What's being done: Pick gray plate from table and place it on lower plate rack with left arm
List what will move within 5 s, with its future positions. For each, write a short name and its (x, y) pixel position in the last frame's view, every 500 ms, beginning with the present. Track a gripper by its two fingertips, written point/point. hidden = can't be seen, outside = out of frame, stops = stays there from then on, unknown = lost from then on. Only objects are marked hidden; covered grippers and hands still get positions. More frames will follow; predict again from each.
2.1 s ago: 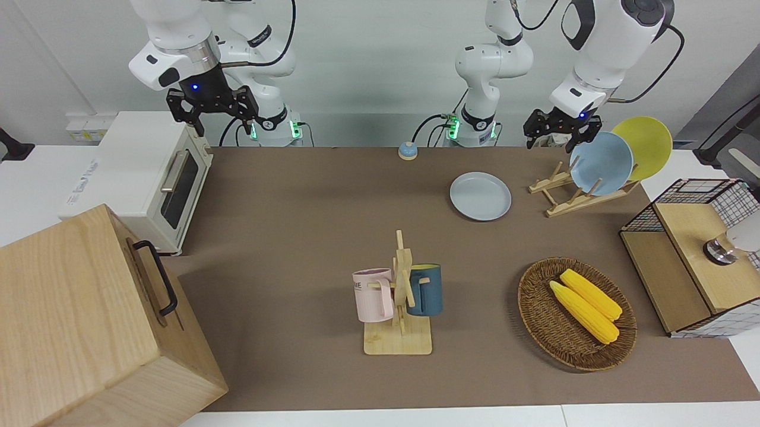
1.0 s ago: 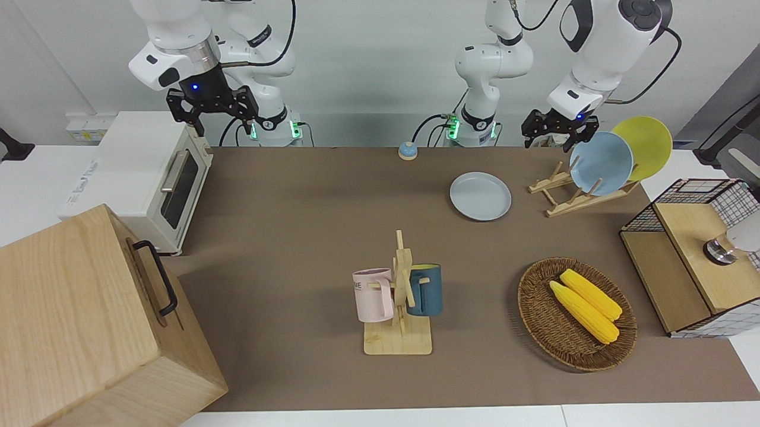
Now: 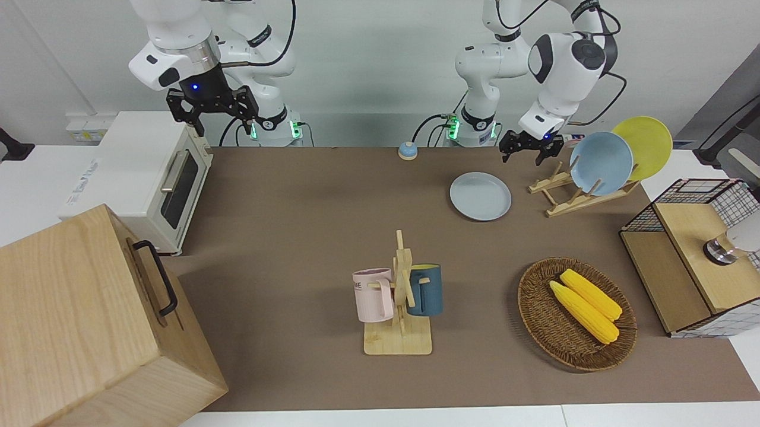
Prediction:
gray plate: (480, 196) (480, 196) (480, 196) (480, 196) (480, 196) (477, 194) (475, 192) (476, 189) (479, 181) (487, 170) (499, 156)
right gripper: (503, 161)/(537, 166) (499, 169)/(531, 173) (495, 176)/(526, 180) (491, 183)/(521, 187) (491, 189)/(518, 192) (495, 192)/(508, 194) (499, 191)/(502, 194) (501, 187)/(503, 190) (506, 179)/(509, 181) (515, 166)/(518, 169) (529, 151)/(531, 154)

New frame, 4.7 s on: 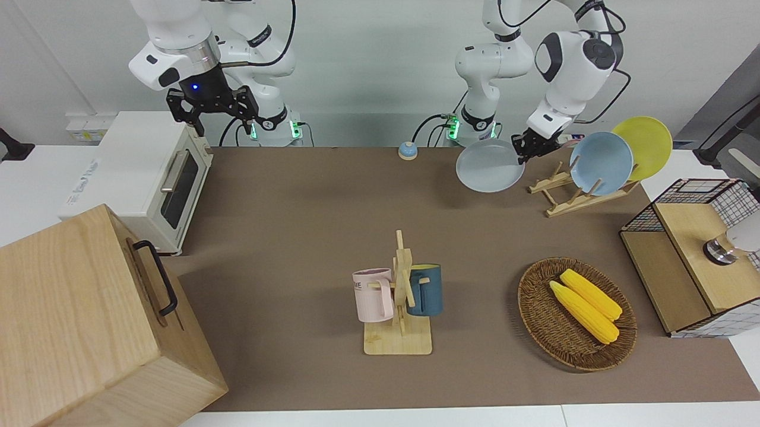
gray plate: (490, 165) (503, 151) (514, 142) (536, 140) (558, 137) (572, 140) (566, 161) (569, 168) (568, 173) (566, 177) (565, 181)
right gripper: (519, 161)/(521, 164) (534, 146)/(536, 149) (545, 138)/(547, 140) (559, 129)/(561, 131) (573, 120)/(575, 122) (582, 119)/(584, 121) (576, 142)/(578, 145) (576, 149)/(578, 151) (573, 153)/(576, 156) (570, 157)/(574, 160) (568, 161)/(572, 164)

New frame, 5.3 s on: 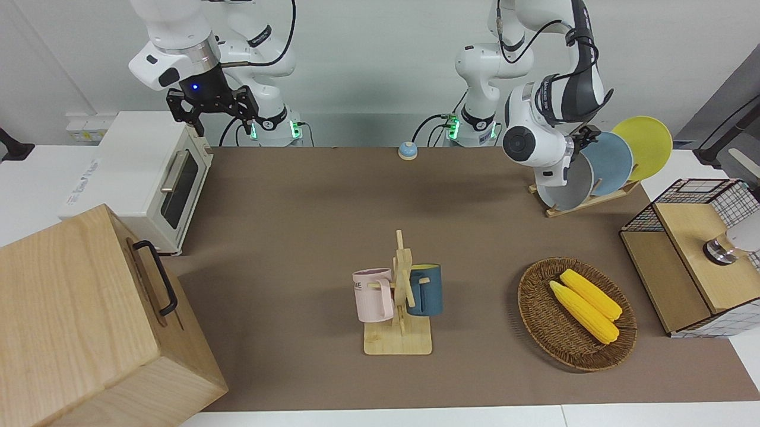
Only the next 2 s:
right gripper: (563, 158)/(574, 161) (549, 160)/(574, 165) (530, 166)/(566, 171) (518, 160)/(557, 166) (507, 154)/(549, 161)

